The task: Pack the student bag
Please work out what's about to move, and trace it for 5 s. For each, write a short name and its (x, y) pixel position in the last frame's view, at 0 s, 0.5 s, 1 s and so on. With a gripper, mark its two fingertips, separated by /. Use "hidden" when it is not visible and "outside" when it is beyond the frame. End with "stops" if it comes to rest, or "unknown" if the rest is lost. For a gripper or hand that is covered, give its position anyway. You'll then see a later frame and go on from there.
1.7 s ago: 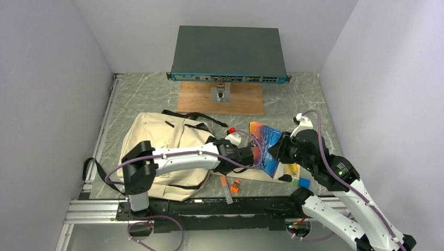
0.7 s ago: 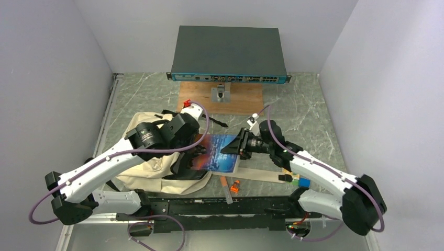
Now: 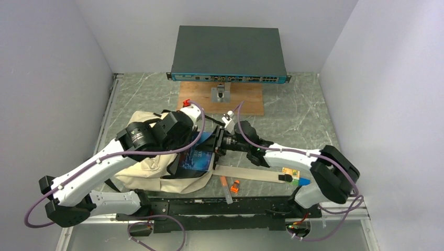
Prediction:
robot's left gripper: (185, 141)/(185, 141) (185, 145)/(185, 145) (183, 149)/(183, 149) (179, 151)/(179, 151) (178, 151)/(178, 151) (178, 153)/(178, 153) (186, 167)/(186, 167) (182, 175)/(196, 179) (163, 153)/(184, 155) (157, 151)/(177, 150) (165, 144)/(175, 144)
robot's right gripper: (196, 148)/(199, 150) (178, 141)/(185, 145) (184, 153)/(186, 154) (176, 150)/(180, 152) (174, 149)/(178, 152) (174, 149)/(176, 150) (211, 141)/(218, 142) (199, 133)/(210, 130) (195, 136)/(205, 132) (192, 154)/(200, 150) (194, 160)/(198, 157)

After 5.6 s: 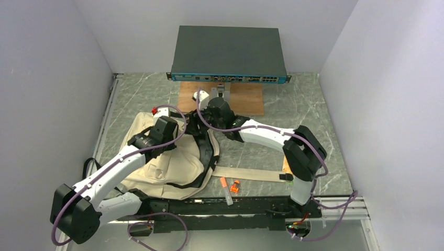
cream canvas backpack: (169, 156) (169, 156) (169, 156) (169, 156) (170, 157) (170, 158) (172, 161) (173, 162) stops
grey marker with orange cap: (226, 190) (226, 190) (226, 190) (226, 190) (226, 191) (227, 193) (228, 196) (228, 199) (228, 199) (228, 200) (227, 204)
small orange sharpener: (235, 187) (235, 187) (235, 187) (235, 187) (235, 187) (235, 187) (235, 188) (235, 189) (235, 191) (235, 194) (236, 198)
robot's left gripper: (167, 143)/(171, 143) (168, 143)/(172, 142) (168, 143)/(172, 142) (169, 143)/(173, 143) (167, 144)/(183, 142) (175, 125)/(193, 126) (189, 126)/(206, 129) (192, 131)/(206, 128) (186, 119)/(202, 124) (203, 121)/(208, 133) (209, 130)/(209, 131)
robot's right gripper: (186, 129)/(193, 123) (184, 139)/(187, 132) (184, 135)/(184, 133) (191, 130)/(191, 130) (199, 130)/(199, 130) (210, 126)/(210, 126) (217, 129)/(217, 129) (215, 130)/(215, 131) stops

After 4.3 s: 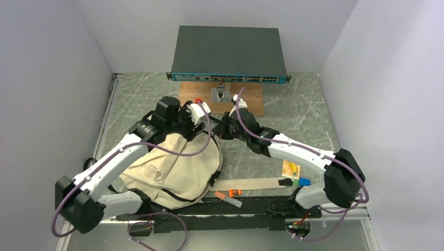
grey marker with orange cap: (228, 199) (227, 203) (226, 207) (225, 210) stops
small orange sharpener: (235, 193) (236, 197) (237, 201) stops
robot's left gripper: (195, 118)/(202, 131) (208, 127)/(209, 133) (206, 128)/(206, 128) (191, 113)/(191, 113) (186, 117)/(202, 125) (187, 142)/(192, 143) (178, 133)/(179, 133) (186, 120)/(197, 124) (197, 123)/(208, 128) (205, 126)/(205, 126) (204, 127)/(204, 127)
robot's right gripper: (214, 130)/(214, 130) (213, 130)/(213, 130) (218, 129)/(218, 129) (224, 139)/(224, 139) (222, 136)/(222, 136) (217, 135)/(217, 135) (198, 117)/(198, 117) (202, 123)/(202, 123) (203, 122)/(203, 122) (201, 121)/(203, 122) (217, 135)/(229, 132)

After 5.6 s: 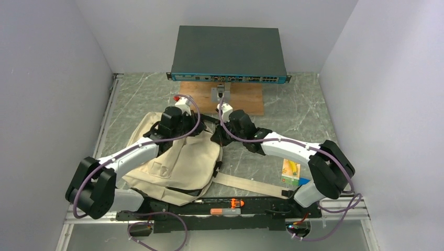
robot's left gripper: (204, 126)/(204, 126) (206, 126)/(206, 126) (204, 124)/(206, 123) (202, 123)/(207, 121) (204, 123)/(204, 123) (198, 122)/(198, 122) (214, 128)/(214, 128) (214, 134)/(214, 134) (205, 134)/(205, 134) stops
robot's right gripper: (212, 138)/(212, 138) (212, 140)/(212, 140) (211, 141)/(211, 141) (211, 142)/(211, 142) (211, 142)/(211, 142) (213, 145)/(216, 144) (211, 131)/(219, 125) (221, 125)/(227, 127) (215, 147)/(223, 144) (211, 151)/(221, 146) (213, 155)/(221, 150)

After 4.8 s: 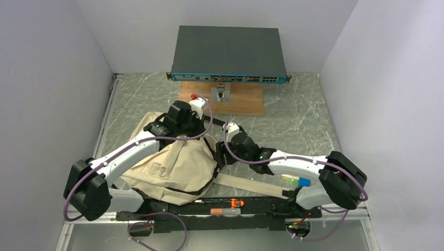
robot's left gripper: (206, 131)/(206, 131) (207, 132)/(207, 132) (209, 133)/(209, 133) (210, 132)/(210, 132) (209, 132)/(209, 132) (207, 135)/(207, 135) (212, 135)/(212, 135) (219, 142)/(219, 142) (219, 143)/(219, 143) (219, 144)/(222, 148) (203, 134)/(217, 149)
robot's right gripper: (214, 158)/(224, 152) (217, 149)/(217, 149) (223, 149)/(223, 150) (220, 143)/(225, 143) (213, 151)/(221, 145) (215, 140)/(215, 140) (217, 147)/(218, 147) (224, 137)/(231, 139) (218, 138)/(222, 143) (214, 137)/(218, 142) (212, 141)/(218, 144)

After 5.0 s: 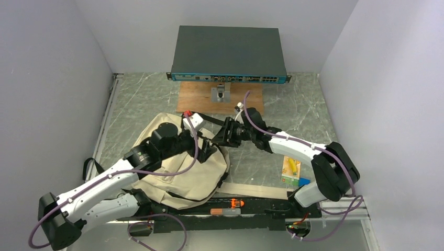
robot's left gripper: (203, 134)/(216, 148) (168, 132)/(188, 135) (160, 134)/(180, 135) (163, 135)/(183, 136) (187, 136)/(203, 146) (204, 131)/(212, 142) (211, 136)/(211, 136) (205, 132)/(205, 132) (199, 134)/(213, 150) (210, 160)/(226, 172) (196, 162)/(200, 164)
robot's right gripper: (212, 141)/(218, 144) (210, 146)/(223, 139) (207, 149)/(215, 138) (212, 137)/(212, 137) (219, 137)/(219, 137) (219, 139)/(219, 139) (228, 146)/(228, 146) (222, 154)/(222, 154) (222, 147)/(222, 147) (225, 148)/(225, 148) (225, 150)/(225, 150)

